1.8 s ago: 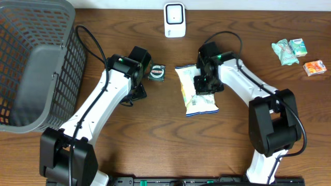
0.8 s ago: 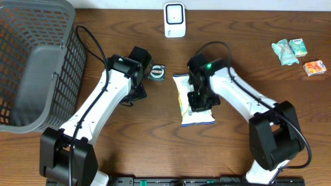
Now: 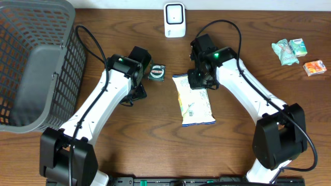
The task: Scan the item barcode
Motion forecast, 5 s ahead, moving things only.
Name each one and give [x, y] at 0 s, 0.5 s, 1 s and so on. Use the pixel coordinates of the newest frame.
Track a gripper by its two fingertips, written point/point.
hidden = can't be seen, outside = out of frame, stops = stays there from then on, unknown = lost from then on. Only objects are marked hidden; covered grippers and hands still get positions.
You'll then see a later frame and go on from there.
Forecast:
white and yellow snack bag: [193, 100] [193, 100] [194, 99] [194, 99] [194, 99] [191, 100] [186, 98] [193, 80] [202, 56] [213, 38] [210, 38]
robot's right gripper: [194, 84]/[196, 84] [194, 90]/[195, 90] [199, 88]/[202, 88] [203, 84]/[224, 87] [195, 95]/[212, 98] [192, 100]/[202, 104] [194, 101]/[194, 101] [204, 81]/[204, 81] [211, 59]/[211, 59] [219, 45]/[219, 45] [216, 45]/[216, 45]

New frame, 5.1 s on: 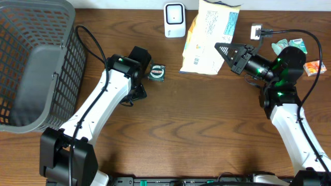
white and yellow snack bag: [209, 38] [208, 39] [208, 59] [223, 73] [230, 86] [211, 80] [231, 71] [222, 79] [213, 91] [210, 96] [207, 85]
robot's right gripper: [216, 46]/[216, 46] [216, 48]/[216, 48] [215, 65]/[215, 65] [233, 73]/[233, 73] [234, 88]/[234, 88] [216, 82]/[216, 82] [235, 77]/[235, 77] [220, 92]/[226, 87] [191, 97]/[212, 84] [204, 89]/[227, 84] [206, 96]/[212, 94]

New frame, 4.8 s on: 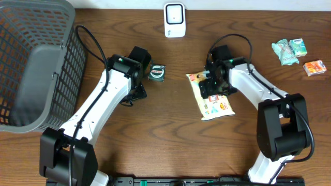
white and yellow snack bag: [210, 96] [203, 70] [194, 38] [184, 9] [179, 1] [217, 8] [295, 47] [316, 66] stops
robot's right gripper: [202, 95]/[220, 92] [205, 88]/[206, 88] [190, 22]/[192, 22] [182, 8]/[183, 9] outside [227, 4]/[229, 5] [298, 33]/[324, 42] [260, 23]/[280, 32] [188, 36]/[205, 37] [155, 64]/[176, 64] [142, 68]/[164, 67]

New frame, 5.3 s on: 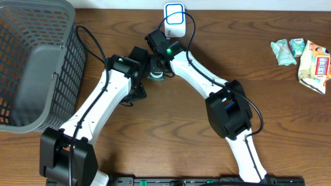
small dark green box: [157, 72] [157, 72] [163, 73] [172, 75] [174, 75] [174, 75] [174, 75] [172, 75] [169, 75] [164, 75] [167, 80]
robot's right gripper: [149, 66]/[171, 67] [148, 70]/[167, 71] [157, 73]/[170, 74] [167, 72]/[181, 73] [167, 70]/[187, 73] [164, 70]/[182, 72] [166, 72]/[183, 74] [168, 75]/[180, 76] [167, 74]/[179, 75] [158, 76]/[164, 76] [164, 82]/[171, 80]

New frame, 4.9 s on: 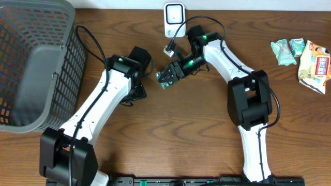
small dark green box: [165, 79] [172, 86] [173, 87] [173, 87] [178, 90] [183, 93] [185, 94] [184, 96] [186, 91] [189, 87] [190, 85]
robot's right gripper: [161, 81]/[166, 79] [171, 83]/[188, 81] [168, 72]/[169, 72] [160, 73]/[160, 73] [167, 82]/[167, 82] [185, 77]/[185, 77] [172, 92]/[172, 92] [180, 106]/[180, 106] [197, 95]/[197, 95] [195, 85]/[198, 85] [182, 81]/[203, 76]

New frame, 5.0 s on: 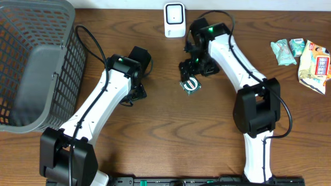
small dark green box: [190, 85] [190, 85] [190, 85] [189, 82] [188, 81] [187, 80] [190, 64] [199, 51] [188, 54] [185, 55] [183, 55]
robot's right gripper: [182, 81]/[203, 76] [187, 91]/[202, 84] [187, 93]/[201, 86] [186, 88]/[198, 82] [185, 87]/[197, 81] [185, 87]/[195, 81] [186, 71]/[193, 67] [200, 55]/[201, 54] [186, 60]/[185, 59] [185, 60]/[184, 60] [183, 61]/[181, 60]

